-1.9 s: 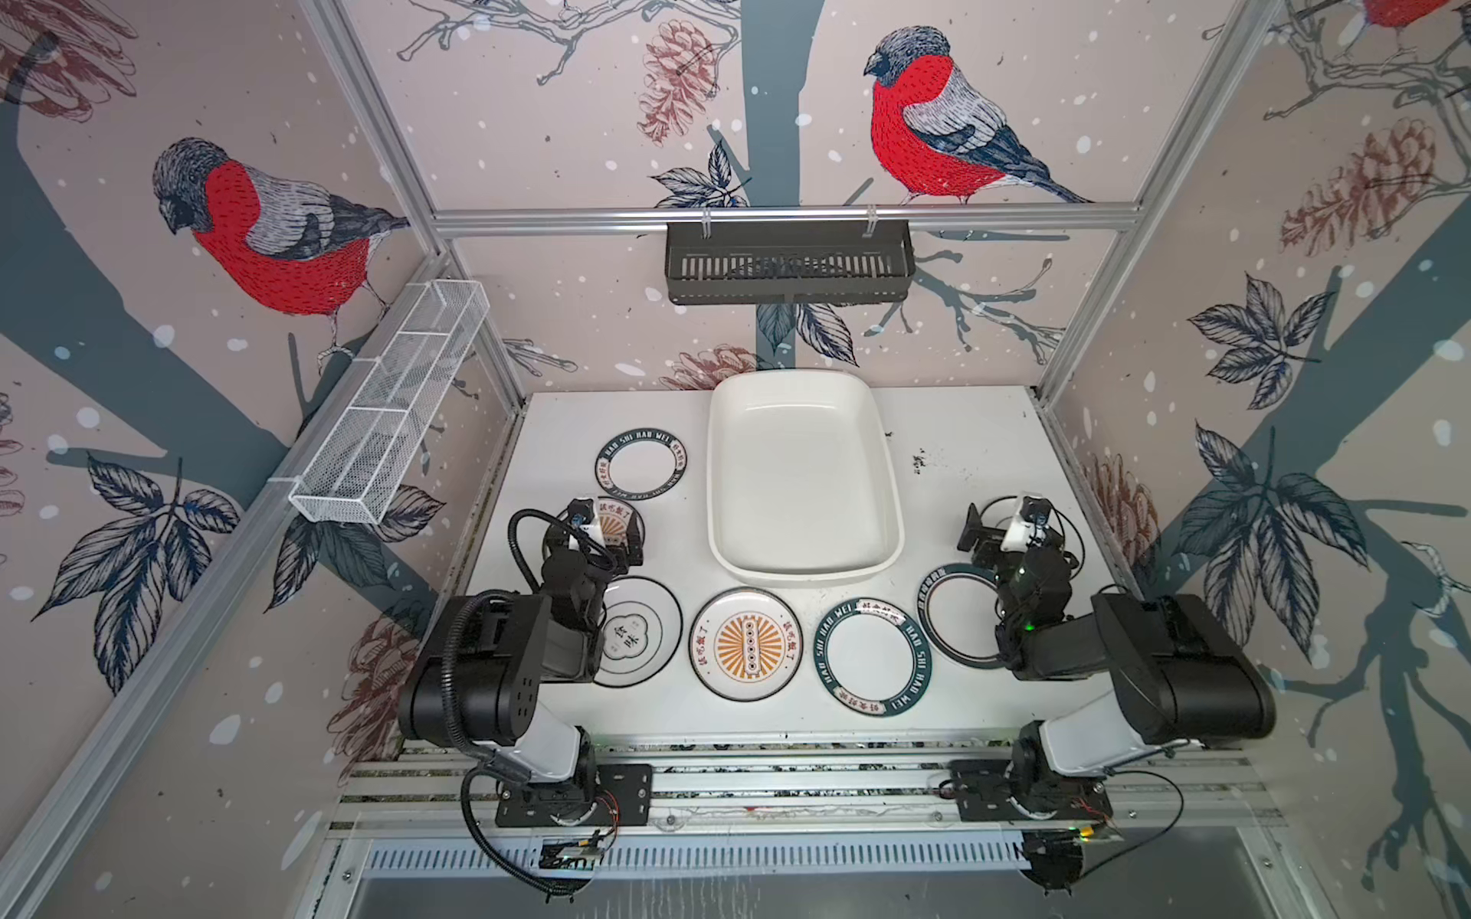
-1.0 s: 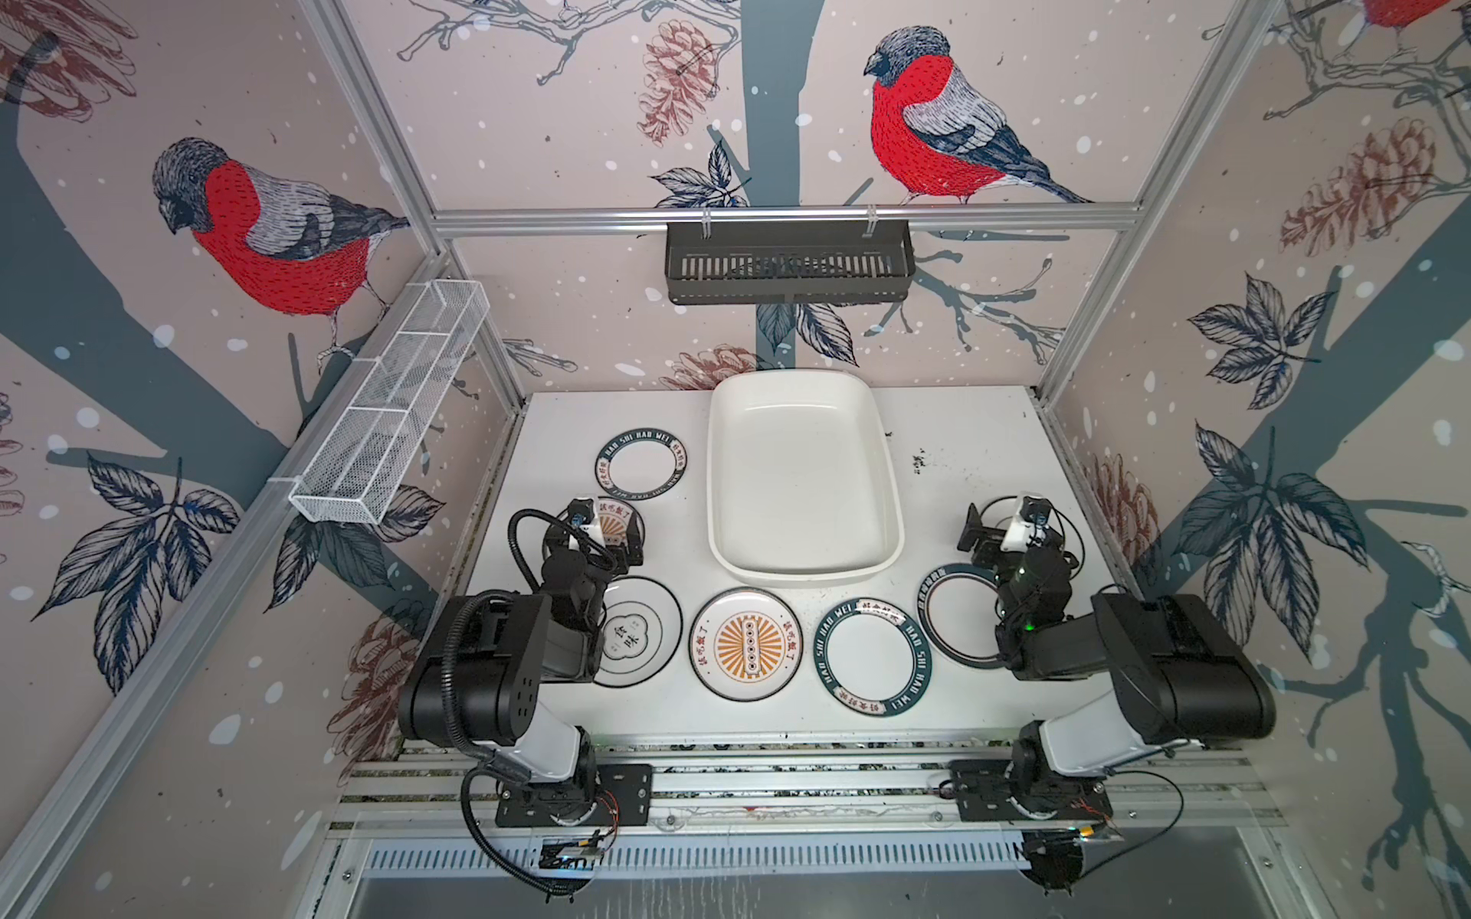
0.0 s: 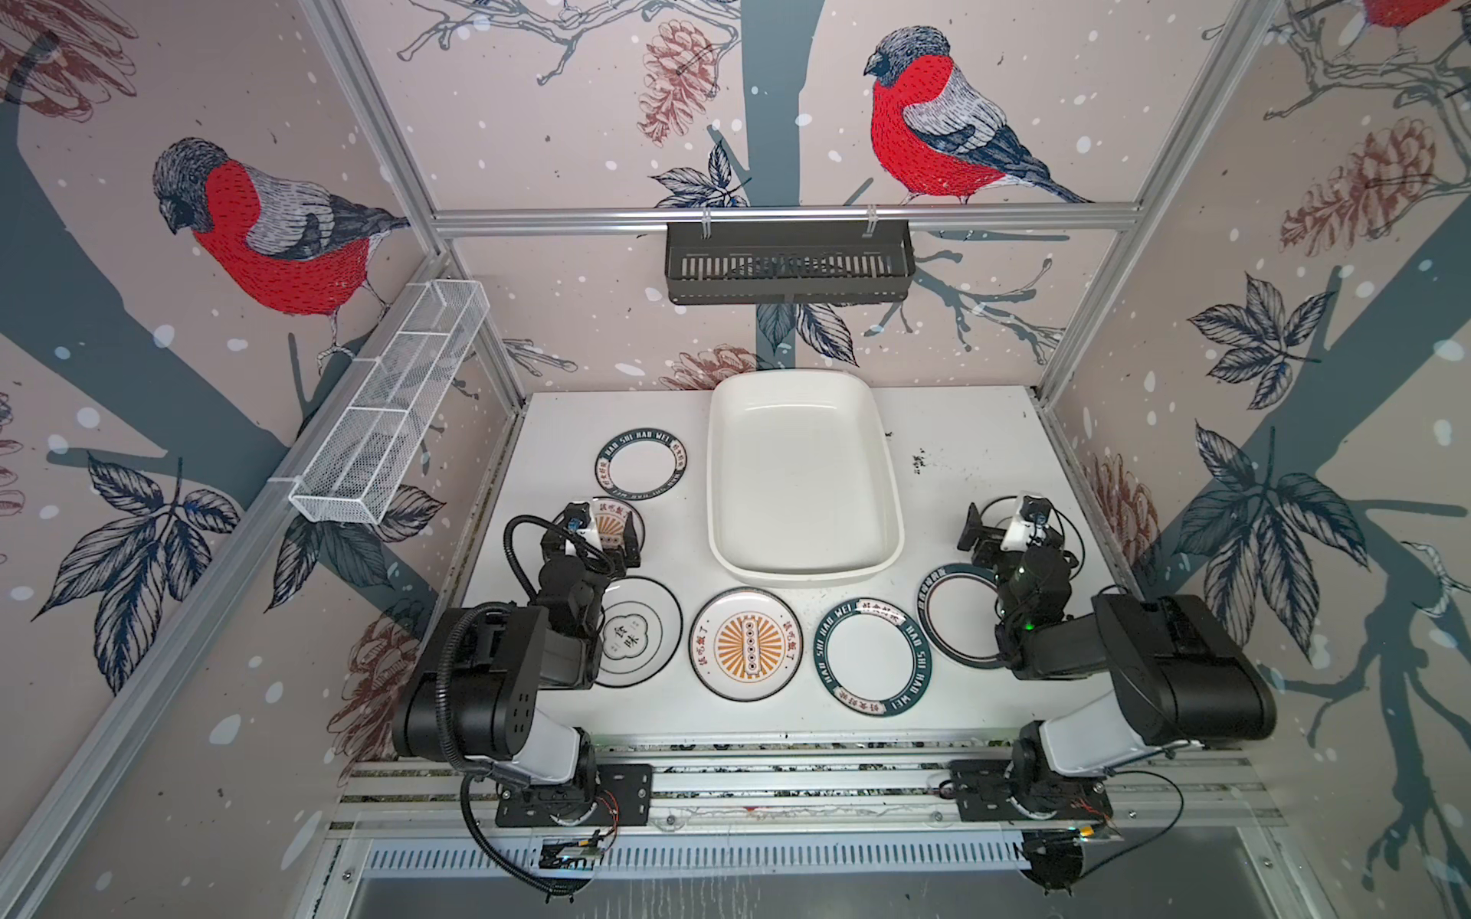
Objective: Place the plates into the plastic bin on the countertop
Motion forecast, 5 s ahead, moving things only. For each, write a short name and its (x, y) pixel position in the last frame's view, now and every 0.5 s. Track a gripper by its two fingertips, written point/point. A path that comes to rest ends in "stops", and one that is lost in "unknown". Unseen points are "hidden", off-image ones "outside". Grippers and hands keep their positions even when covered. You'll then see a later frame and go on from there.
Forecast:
robot's left gripper: (575, 514)/(630, 514) (573, 508)/(629, 508) (581, 485)/(637, 491) (606, 468)/(658, 485) (633, 479)/(678, 501) (640, 481)/(683, 503) (645, 482)/(687, 505) (649, 482)/(690, 506) stops
robot's right gripper: (974, 505)/(1031, 515) (999, 486)/(1056, 504) (1004, 472)/(1055, 501) (1027, 501)/(1067, 542) (1070, 545)/(1105, 597) (1073, 571)/(1093, 611) (1060, 575)/(1073, 604) (1059, 568)/(1070, 590) (1051, 566)/(1057, 581) (1046, 569)/(1048, 576) (1038, 571)/(1039, 574)

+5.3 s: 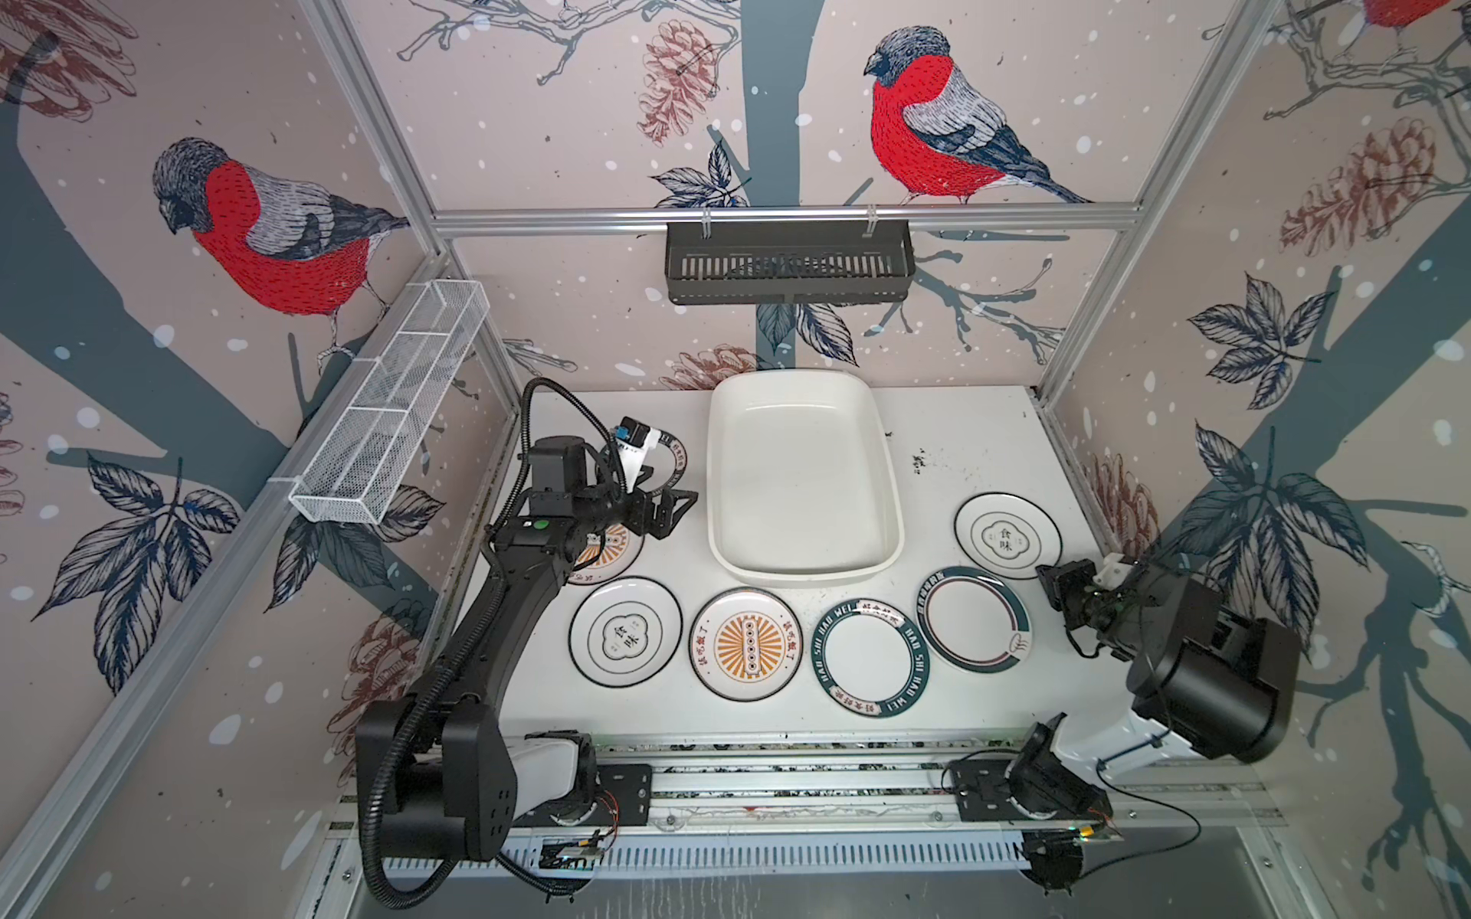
white plate with thin black rim: (1007, 535) (1018, 524) (1019, 498) (965, 452) (874, 418) (813, 416) (781, 422) (777, 430) stops
robot's right gripper: (1040, 568)/(1041, 570) (1048, 556)/(1049, 558) (1054, 529)/(1054, 530) (1007, 475)/(1007, 477) (906, 432)/(907, 433) (836, 430)/(837, 431) (813, 433)/(813, 434) (808, 443)/(809, 444) stops

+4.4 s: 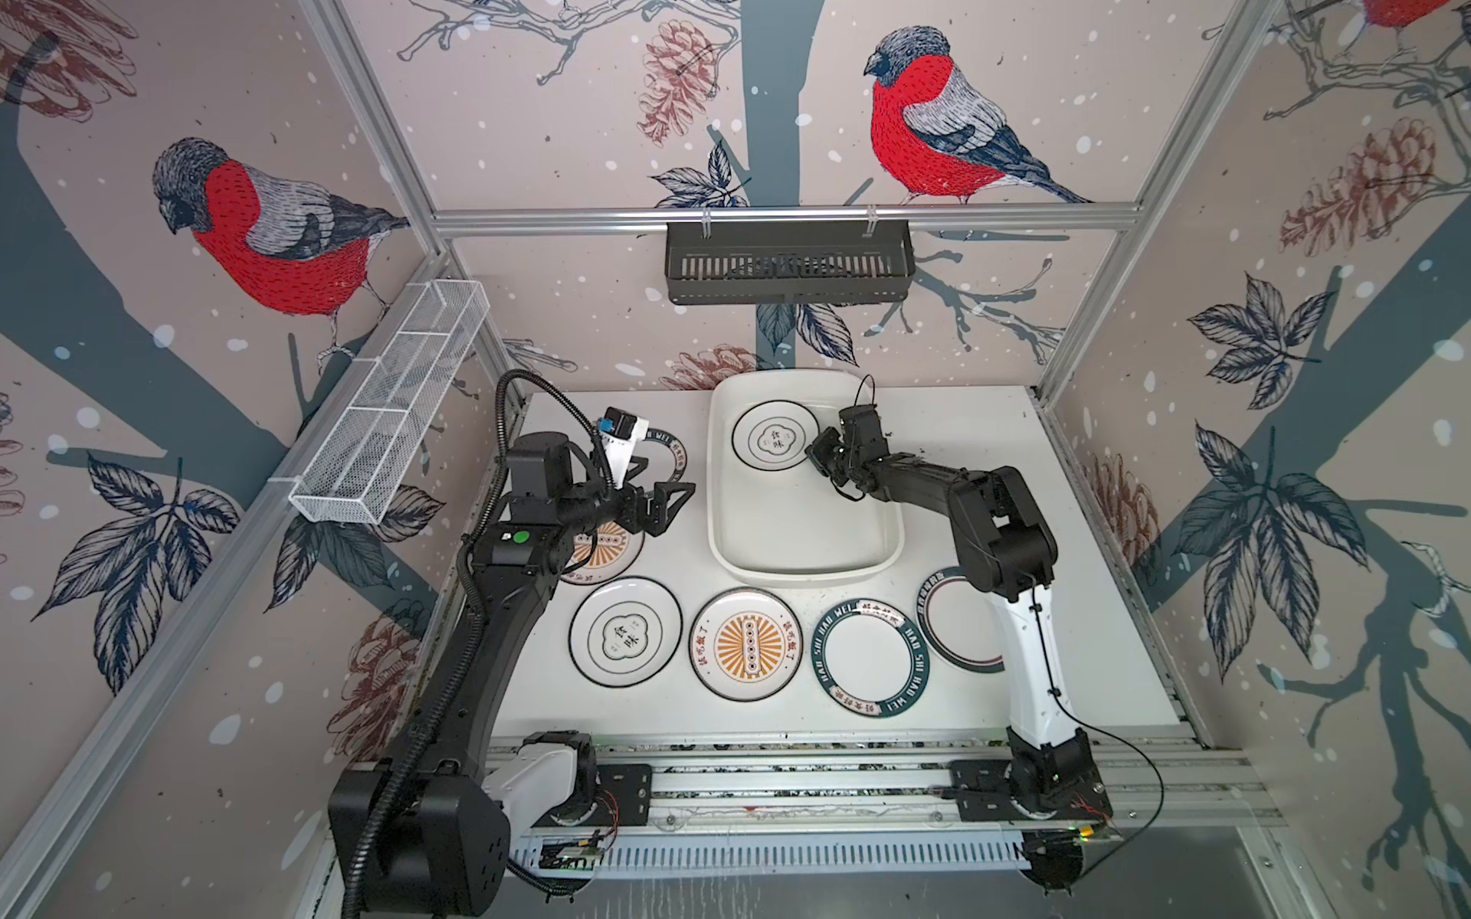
robot's left gripper: (651, 463)/(693, 487) (651, 464)/(693, 489) (651, 464)/(694, 489) (651, 464)/(694, 489) (651, 463)/(693, 488) (650, 464)/(692, 492) (661, 459)/(701, 490) (689, 467)/(725, 501) stops
robot's right gripper: (805, 449)/(806, 450) (805, 451)/(807, 454) (802, 445)/(810, 456) (807, 440)/(818, 454) (811, 436)/(825, 450) (844, 440)/(859, 454) (969, 523)/(987, 545) (997, 586)/(1021, 621) (976, 638)/(1002, 674) (965, 650)/(988, 686) (963, 647)/(979, 677)

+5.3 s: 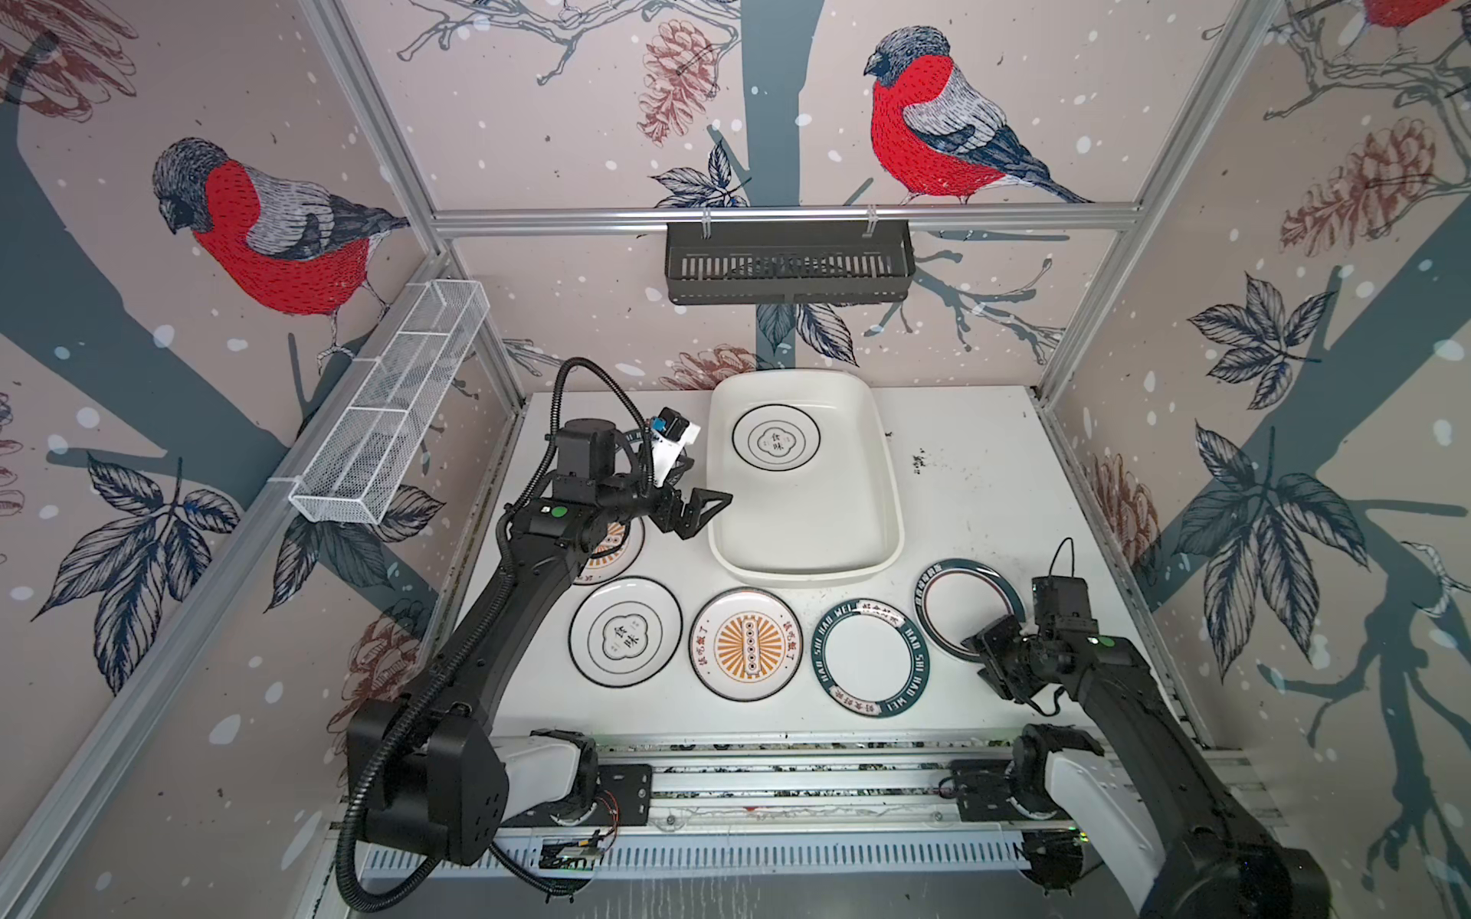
plate with green and red rim: (970, 611) (965, 600) (959, 584) (957, 581) (955, 578) (952, 575) (967, 569) (986, 543) (1001, 506) (947, 475) (876, 445)
robot's right gripper: (964, 641)/(978, 668) (967, 633)/(976, 655) (965, 622)/(970, 639) (968, 621)/(971, 632) (970, 623)/(971, 629) (972, 621)/(972, 623) (985, 614)/(986, 615) (1008, 590)/(1008, 592) (1026, 543)/(1027, 544) (986, 495)/(986, 497) (907, 468)/(908, 469)

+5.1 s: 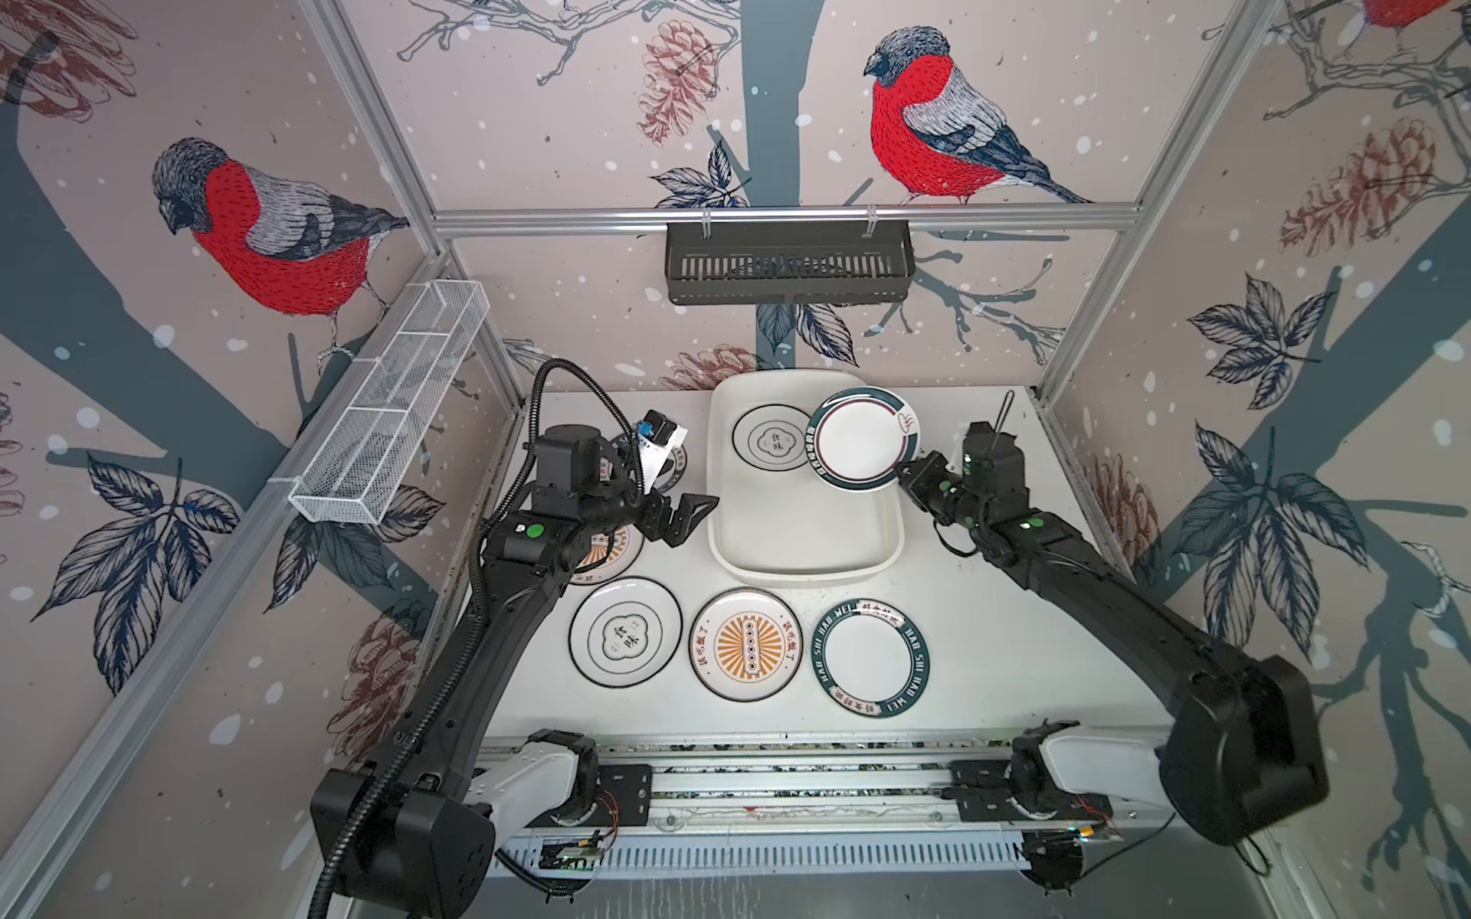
plate with green and red rim: (862, 439) (817, 429) (788, 425) (778, 425) stops
robot's right gripper: (892, 464)/(893, 465) (845, 450)/(846, 451) (812, 440)/(814, 441) (806, 436)/(807, 437) (810, 444)/(811, 445) stops

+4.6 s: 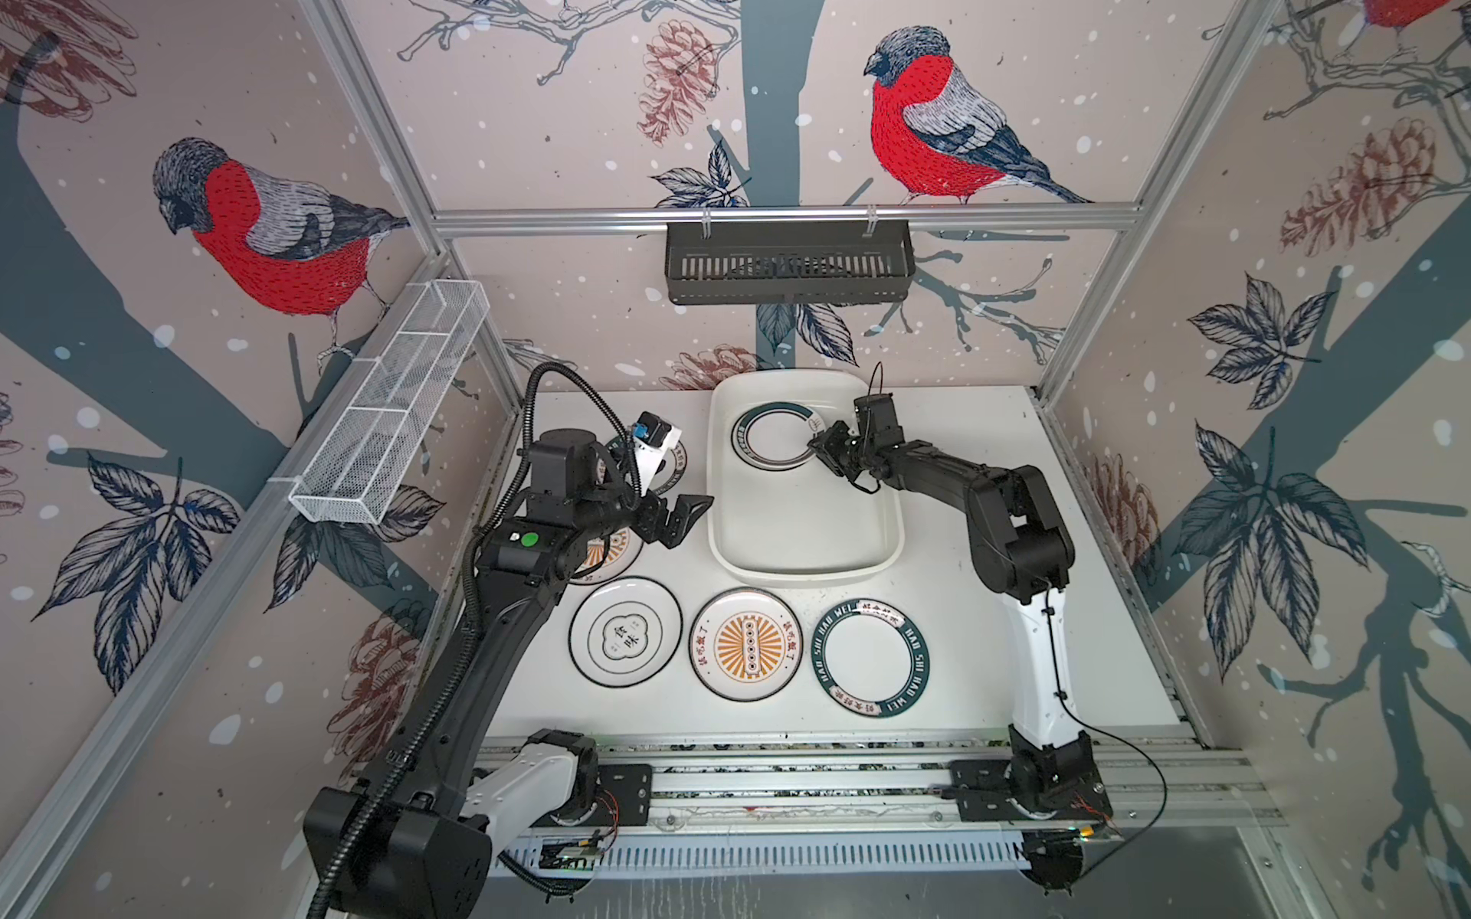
robot's right gripper: (808, 442)/(816, 451) (811, 439)/(818, 449) (833, 434)/(843, 443) (924, 505)/(937, 515) (942, 573)/(958, 587) (934, 622)/(950, 637) (925, 647)/(940, 661) (915, 657)/(929, 669) stops

